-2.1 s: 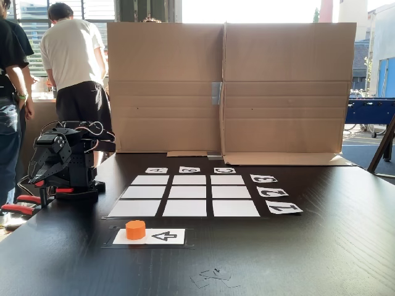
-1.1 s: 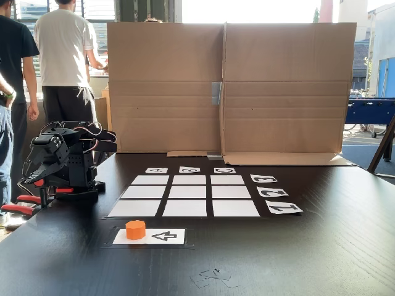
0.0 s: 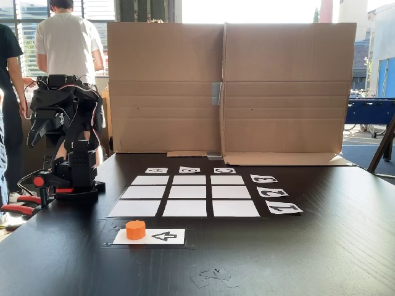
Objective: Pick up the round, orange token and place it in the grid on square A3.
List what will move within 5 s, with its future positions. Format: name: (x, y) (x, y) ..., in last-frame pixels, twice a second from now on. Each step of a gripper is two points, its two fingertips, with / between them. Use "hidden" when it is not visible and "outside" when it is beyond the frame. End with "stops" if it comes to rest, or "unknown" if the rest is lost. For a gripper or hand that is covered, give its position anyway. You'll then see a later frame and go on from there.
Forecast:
orange token: (135, 230) (135, 230) (135, 230) (135, 230) (135, 230) (135, 230) (135, 230) (134, 231) (131, 233) (129, 217) (141, 183)
black robot gripper: (31, 147)/(28, 144) (51, 175)/(33, 138) (65, 188)/(65, 157) (79, 200)/(108, 172) (95, 211)/(146, 184) (109, 221)/(168, 195) (118, 225)/(178, 202) (120, 229)/(168, 214) (121, 231)/(150, 229) (120, 217)/(142, 217) (131, 187)/(153, 182)

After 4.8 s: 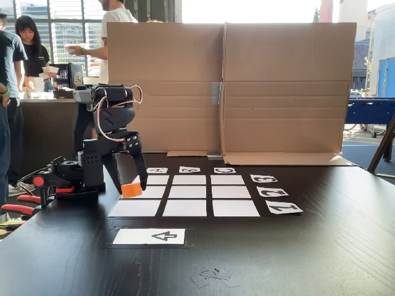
orange token: (131, 190) (156, 172) (163, 160) (154, 160) (149, 168) (148, 176) stops
black robot gripper: (121, 194)/(144, 190) (147, 176)/(166, 170) (156, 164)/(167, 159) (149, 163)/(154, 159) (144, 171)/(149, 166) (143, 178)/(148, 173) (142, 181)/(153, 165) (148, 174)/(161, 145) (153, 145)/(171, 109) (132, 132)/(150, 100) (75, 152)/(82, 138)

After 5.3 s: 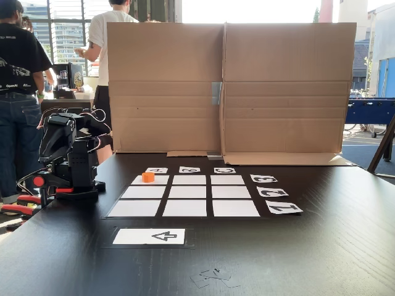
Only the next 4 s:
black robot gripper: (41, 163)/(41, 160) (28, 183)/(28, 177) stops

